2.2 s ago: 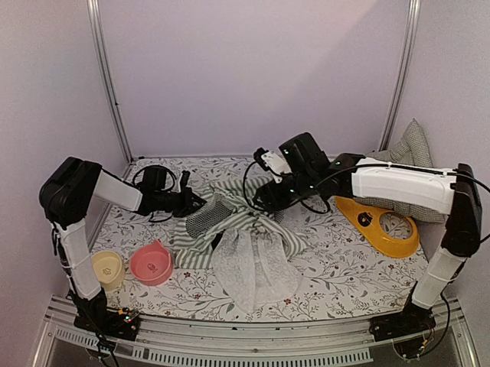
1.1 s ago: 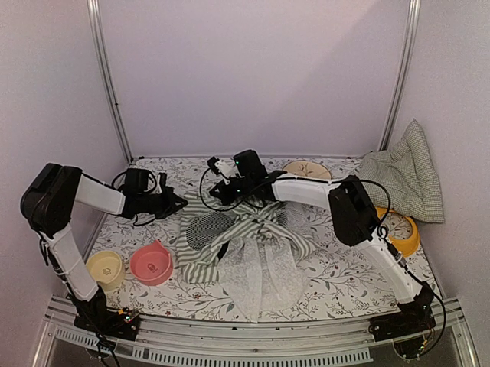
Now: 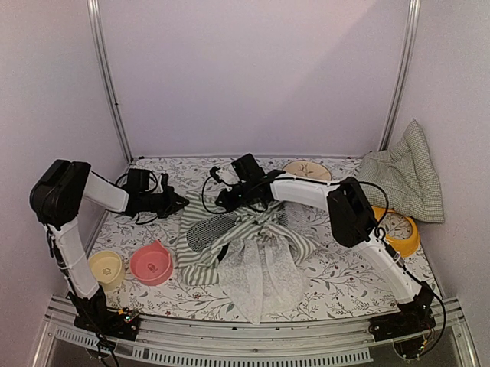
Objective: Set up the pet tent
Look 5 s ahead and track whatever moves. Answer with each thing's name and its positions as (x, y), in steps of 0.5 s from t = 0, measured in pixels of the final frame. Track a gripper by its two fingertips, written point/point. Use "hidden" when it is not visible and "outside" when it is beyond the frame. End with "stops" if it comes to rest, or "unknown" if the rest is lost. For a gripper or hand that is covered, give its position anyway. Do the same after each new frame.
green striped pet tent with white poles: (245, 245) (270, 258) (266, 262) (258, 259) (256, 258) (255, 256) (257, 253) (252, 253) (255, 254) (263, 264) (276, 269)
robot's left gripper: (187, 202)/(187, 202) (198, 217)/(198, 217) (196, 223)/(196, 223) (193, 221)/(193, 221) (193, 221)/(193, 221) (192, 220)/(192, 220) (191, 213)/(191, 213) (183, 211)/(183, 211) (184, 212)/(184, 212) (191, 223)/(191, 223) (175, 216)/(177, 212)
robot's right gripper: (218, 203)/(219, 202) (231, 208)/(231, 207) (231, 219)/(232, 218) (222, 220)/(228, 214) (210, 207)/(215, 203) (211, 206)/(211, 206) (215, 208)/(215, 207) (214, 210)/(214, 210) (214, 214)/(214, 214) (227, 226)/(227, 226) (242, 232)/(243, 232)

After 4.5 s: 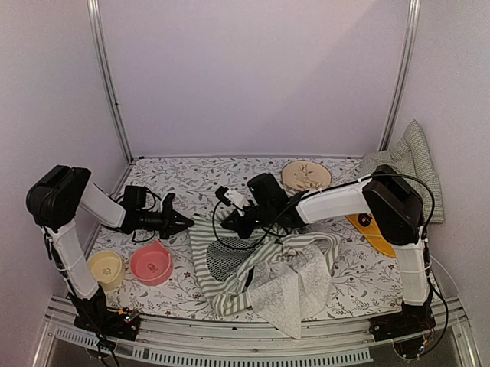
green striped pet tent with white poles: (264, 265) (277, 270) (275, 266) (269, 259) (270, 260) (270, 260) (271, 259) (272, 257) (273, 256) (271, 256) (262, 248)
robot's left gripper: (191, 223)/(191, 223) (176, 215)/(178, 211) (198, 204)/(201, 199) (202, 198)/(204, 193) (208, 197)/(208, 197) (208, 197)/(208, 197) (208, 196)/(209, 196) (204, 209)/(207, 204) (199, 225)/(203, 220) (209, 220)/(209, 220) (197, 197)/(197, 197)
robot's right gripper: (227, 226)/(227, 225) (242, 232)/(243, 232) (238, 220)/(238, 220) (230, 209)/(231, 208) (231, 210)/(232, 209) (225, 206)/(230, 201) (217, 204)/(220, 201) (218, 203)/(219, 202) (217, 201)/(218, 201) (217, 201)/(218, 201) (220, 207)/(220, 207)

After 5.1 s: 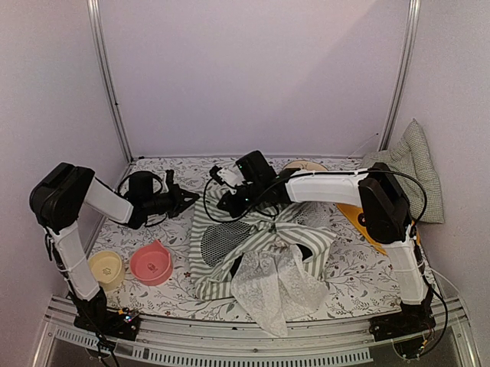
green striped pet tent with white poles: (260, 246) (258, 246) (258, 245) (257, 245) (257, 244) (257, 244) (256, 244) (256, 244) (254, 243) (250, 241) (250, 241)
robot's right gripper: (220, 207)/(220, 206) (219, 206)/(220, 205) (218, 202)/(218, 202) (216, 198)/(217, 198) (217, 199)/(217, 199) (217, 201)/(217, 201) (216, 198)/(216, 197) (216, 200)/(217, 199) (214, 197)/(215, 197) (209, 193)/(209, 193) (210, 193)/(210, 192)

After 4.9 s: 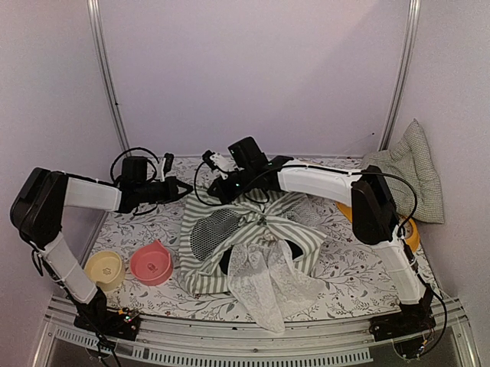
green striped pet tent with white poles: (250, 241) (252, 239) (257, 236) (254, 235) (251, 233) (247, 230) (242, 227) stops
robot's left gripper: (192, 189)/(192, 189) (193, 190)/(193, 190) (196, 189)/(196, 189) (191, 184)/(191, 184) (192, 184)/(195, 184) (182, 175)/(188, 171) (177, 167)/(183, 158) (189, 170)/(195, 160) (196, 165)/(197, 164) (197, 170)/(199, 167) (200, 171)/(200, 170)
robot's right gripper: (210, 193)/(211, 193) (208, 194)/(209, 194) (209, 191)/(209, 191) (207, 184)/(207, 184) (205, 183)/(206, 182) (201, 174)/(201, 173) (201, 171)/(201, 171) (200, 174)/(201, 174) (202, 175)/(202, 175) (202, 177)/(202, 177) (199, 184)/(207, 179)

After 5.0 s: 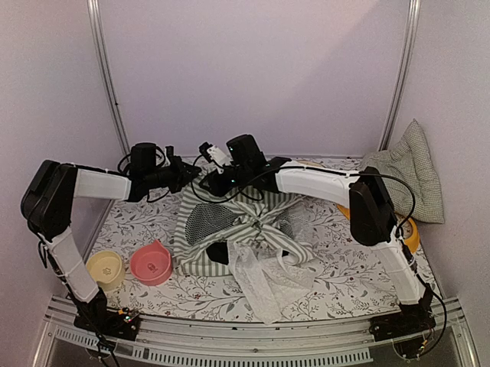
green striped pet tent with white poles: (240, 225) (234, 221) (232, 218) (226, 211) (213, 200) (203, 197) (197, 197) (192, 195) (190, 194) (187, 192) (183, 194)
robot's left gripper: (199, 171)/(199, 170) (189, 166)/(189, 165) (185, 159)/(185, 159) (178, 156)/(178, 155) (175, 145)/(176, 145) (165, 146)/(165, 146) (164, 150)/(165, 149) (173, 158)/(176, 153) (163, 148)/(169, 142) (207, 198)/(213, 193) (223, 211)/(223, 211)
robot's right gripper: (200, 186)/(208, 180) (214, 185)/(224, 177) (217, 196)/(220, 194) (229, 200)/(240, 192) (273, 230)/(289, 219) (287, 251)/(300, 242) (287, 253)/(287, 253) (266, 235)/(267, 235) (261, 232)/(262, 232) (258, 229)/(259, 228) (245, 221)/(246, 221)

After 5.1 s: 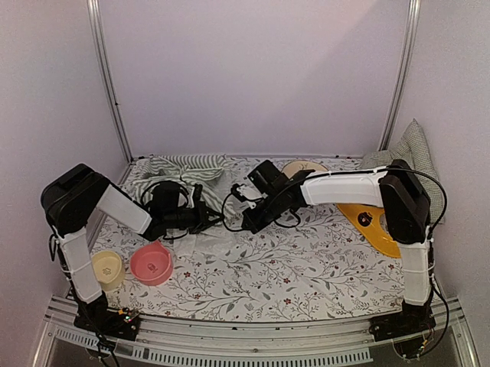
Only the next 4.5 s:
green striped pet tent with white poles: (181, 194) (184, 193) (183, 193) (182, 192) (178, 191) (175, 190) (180, 186) (192, 179) (188, 168) (171, 151)
robot's left gripper: (223, 218)/(223, 217) (222, 222)/(222, 222) (221, 219)/(221, 218) (222, 217)/(222, 217) (221, 215)/(221, 215) (219, 212)/(219, 212) (213, 197)/(213, 197) (232, 184)/(232, 184) (252, 178)/(252, 178) (216, 150)/(216, 149)
robot's right gripper: (244, 226)/(245, 226) (245, 232)/(254, 226) (288, 270)/(303, 259) (313, 290)/(330, 279) (325, 301)/(337, 294) (314, 287)/(315, 286) (276, 260)/(277, 259) (281, 240)/(282, 240) (287, 220)/(288, 219) (239, 179)/(239, 178)

